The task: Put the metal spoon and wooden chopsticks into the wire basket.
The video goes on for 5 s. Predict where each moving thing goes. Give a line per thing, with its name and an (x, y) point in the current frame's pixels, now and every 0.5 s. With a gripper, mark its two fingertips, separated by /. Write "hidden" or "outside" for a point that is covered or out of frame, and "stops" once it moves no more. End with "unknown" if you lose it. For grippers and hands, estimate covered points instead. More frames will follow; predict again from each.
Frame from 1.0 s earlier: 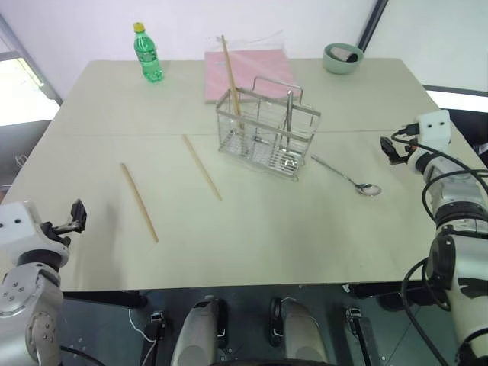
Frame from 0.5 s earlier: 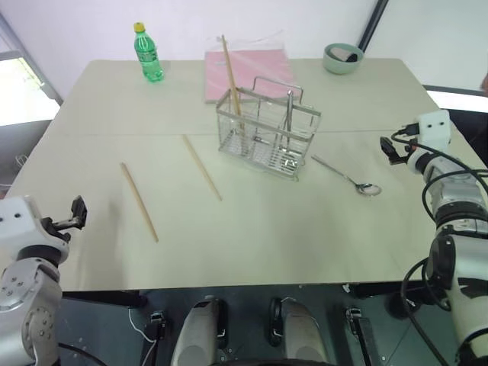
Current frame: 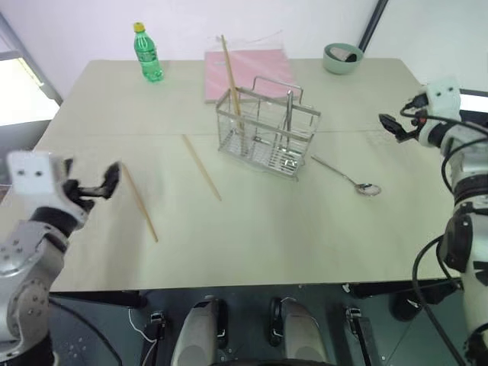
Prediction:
metal spoon: (348, 176) (345, 175) (344, 175) (343, 175) (350, 100) (316, 54) (285, 92) (281, 129) (284, 133) stops
left gripper: (117, 162)/(71, 159) (222, 204)/(199, 172) (242, 207)/(224, 170) (240, 202)/(222, 164) (240, 185)/(219, 149) (239, 169)/(216, 134) (238, 162)/(213, 128) (217, 159)/(191, 132) (169, 158)/(139, 148) (134, 165)/(102, 169) (132, 172)/(119, 175)
right gripper: (380, 115)/(408, 105) (347, 161)/(364, 142) (332, 180)/(345, 163) (333, 176)/(338, 169) (345, 101)/(350, 97) (312, 51)/(318, 48) (283, 68)/(290, 67) (286, 80)/(293, 74) (293, 120)/(295, 102) (294, 148)/(294, 120) (294, 133)/(297, 110)

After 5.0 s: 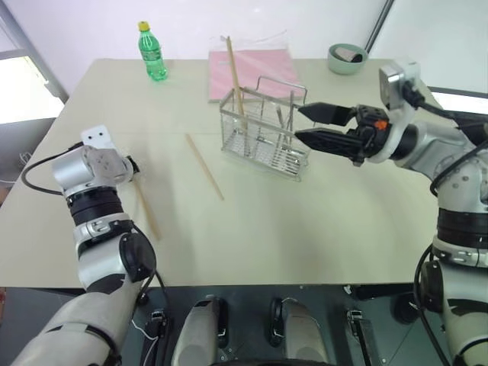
wooden chopstick: (143, 201) (120, 168) (185, 34) (228, 63) (235, 76) (242, 89) (244, 95) stops
wooden chopstick: (205, 167) (205, 167) (210, 165) (209, 165) (209, 165) (210, 165) (210, 165) (208, 166) (183, 132) (155, 52) (233, 28)
left gripper: (132, 172)/(119, 175) (104, 140)/(98, 143) outside (204, 15)/(193, 17) (197, 50)/(177, 53) (190, 85)/(161, 89) (202, 126)/(175, 129) (207, 149)/(193, 151) (178, 111)/(172, 113) (124, 35)/(117, 37) outside
right gripper: (294, 133)/(297, 110) (297, 131)/(302, 110) (313, 118)/(319, 102) (325, 120)/(334, 105) (327, 117)/(335, 103) (329, 115)/(336, 102) (326, 126)/(335, 109) (323, 135)/(334, 115) (324, 130)/(335, 111) (327, 123)/(338, 105) (335, 118)/(347, 102)

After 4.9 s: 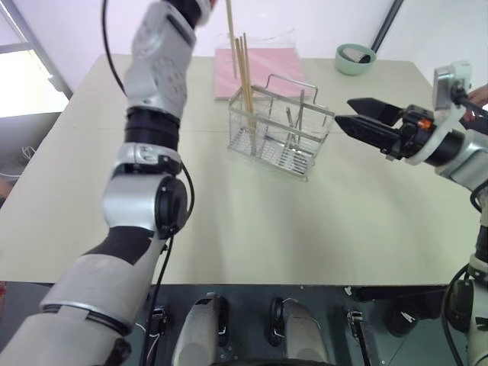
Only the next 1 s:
wooden chopstick: (230, 18) (245, 65) (251, 82)
left gripper: outside (246, 0)/(239, 0) (264, 23)/(241, 21)

